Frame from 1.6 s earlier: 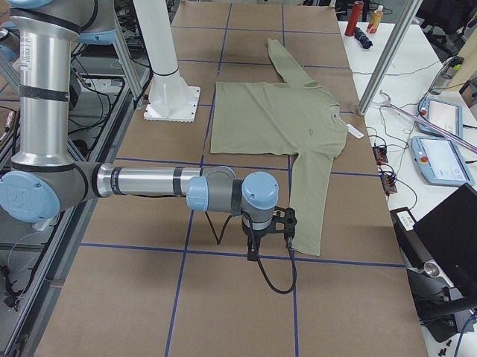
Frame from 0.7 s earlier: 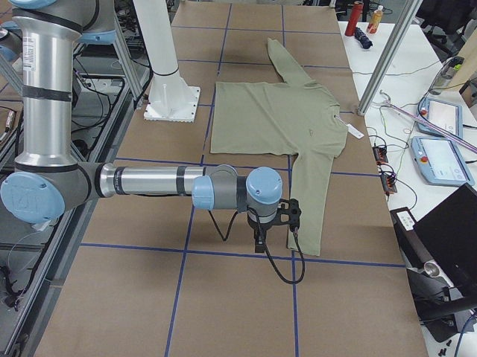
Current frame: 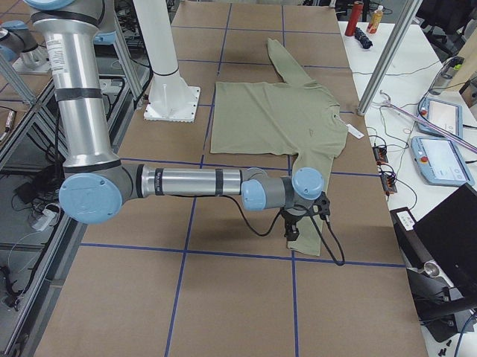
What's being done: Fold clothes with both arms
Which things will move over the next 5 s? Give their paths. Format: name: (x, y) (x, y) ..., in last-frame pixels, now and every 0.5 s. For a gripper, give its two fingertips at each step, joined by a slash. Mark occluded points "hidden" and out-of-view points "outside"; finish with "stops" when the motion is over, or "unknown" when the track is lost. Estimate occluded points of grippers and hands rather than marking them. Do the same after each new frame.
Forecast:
olive green long-sleeve shirt: (287, 128) (287, 128) (287, 128) (287, 128) (287, 128) (287, 128) (287, 128) (287, 127) (286, 124) (285, 121) (283, 118)
robot's right gripper: (283, 211)/(287, 235) (299, 224)/(306, 246) (296, 232)/(303, 254) (296, 233)/(303, 255) (295, 235)/(302, 256) (293, 238)/(299, 258) (295, 244)/(297, 252) (300, 241)/(300, 242) (309, 209)/(309, 209) (311, 154)/(312, 154) (310, 100)/(310, 101)

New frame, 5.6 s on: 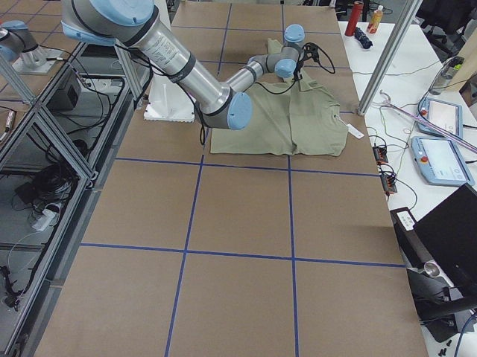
robot's left gripper: outside/(282, 5) outside/(282, 5) outside/(282, 5) outside/(282, 5) (286, 4)/(284, 11) (278, 25)/(278, 30) (274, 35)/(277, 40) (272, 37)/(275, 43) (271, 38)/(274, 44) (271, 41)/(273, 44) (271, 42)/(273, 44)
robot's right gripper: (296, 79)/(296, 80) (286, 81)/(286, 81) (280, 77)/(280, 78) (273, 69)/(277, 76) (276, 68)/(280, 80) (281, 85)/(284, 97) (288, 108)/(293, 121) (287, 116)/(292, 131) stops

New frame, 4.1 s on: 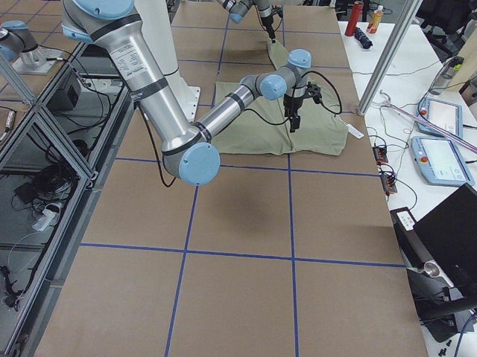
robot's left gripper: (271, 38)/(274, 44) (271, 41)/(273, 44) (271, 43)/(272, 44) (272, 43)/(272, 43) (280, 47)/(280, 47) (295, 51)/(295, 51) (310, 64)/(311, 64) (294, 94)/(294, 94) (292, 108)/(292, 108) (273, 122)/(274, 123) (271, 117)/(279, 121)
robot's right gripper: (287, 118)/(292, 132) (286, 117)/(291, 132) (286, 117)/(291, 132) (284, 119)/(290, 134) (277, 127)/(282, 142) (271, 138)/(275, 153) (268, 149)/(272, 166) (267, 153)/(271, 170) (267, 154)/(271, 171) (268, 155)/(272, 171) (270, 151)/(274, 168)

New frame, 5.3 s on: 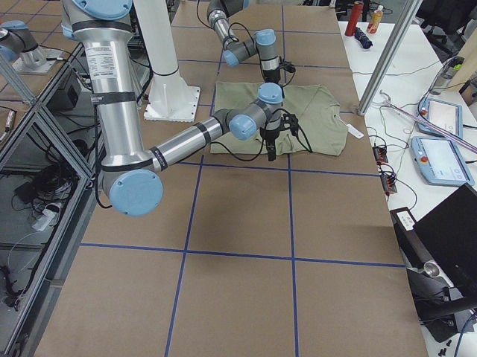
robot's left gripper: (273, 102)/(280, 107) (267, 70)/(269, 76) (260, 55)/(261, 61) (260, 54)/(261, 59) (260, 54)/(261, 59) (259, 54)/(261, 59) (259, 54)/(261, 60) (251, 59)/(253, 65) (224, 73)/(227, 81) (219, 80)/(222, 88) (220, 82)/(222, 87)
robot's right gripper: (268, 143)/(271, 160) (247, 128)/(246, 143) (222, 136)/(220, 150) (215, 141)/(213, 156) (215, 143)/(212, 157) (214, 147)/(213, 155) (214, 150)/(214, 151) (214, 143)/(214, 144) (215, 136)/(215, 137) stops

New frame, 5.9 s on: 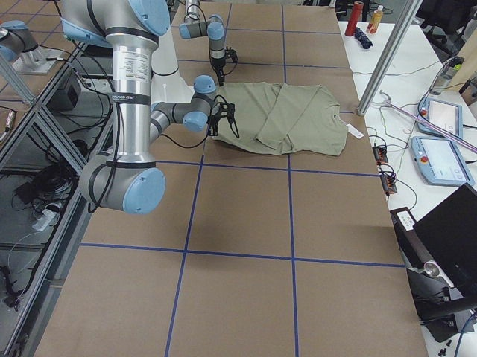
olive green long-sleeve shirt: (280, 118) (280, 117) (280, 116) (270, 112) (258, 109) (263, 108) (270, 108) (276, 108) (277, 109) stops
robot's left gripper: (220, 83)/(222, 87) (220, 84)/(221, 85) (218, 72)/(218, 72) (203, 55)/(203, 55) (199, 51)/(199, 51) (226, 49)/(226, 49) (254, 44)/(254, 45) (273, 52)/(274, 52) (285, 61)/(285, 61) (289, 65)/(290, 66) (295, 69)/(295, 69)
robot's right gripper: (216, 135)/(216, 135) (217, 135)/(217, 135) (214, 129)/(214, 130) (198, 116)/(197, 117) (195, 108)/(195, 108) (227, 107)/(227, 108) (262, 105)/(262, 106) (284, 111)/(284, 111) (293, 123)/(293, 123) (300, 123)/(300, 124) (306, 126)/(306, 127)

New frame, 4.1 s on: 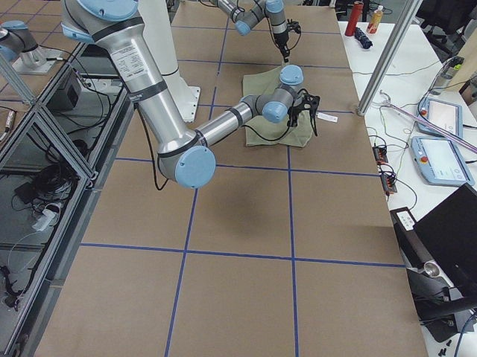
robot's left gripper: (286, 62)/(286, 62) (291, 66)/(291, 66) (295, 69)/(295, 69) (296, 70)/(296, 70) (295, 69)/(297, 71) (293, 64)/(298, 71) stops
robot's right gripper: (295, 124)/(295, 125) (301, 123)/(301, 124) (307, 127)/(307, 128) (308, 125)/(308, 126) (303, 122)/(303, 123) (303, 119)/(300, 132) (275, 124)/(273, 140) (260, 131)/(257, 147) (256, 134)/(254, 147) (253, 142)/(253, 145) (251, 143)/(251, 143)

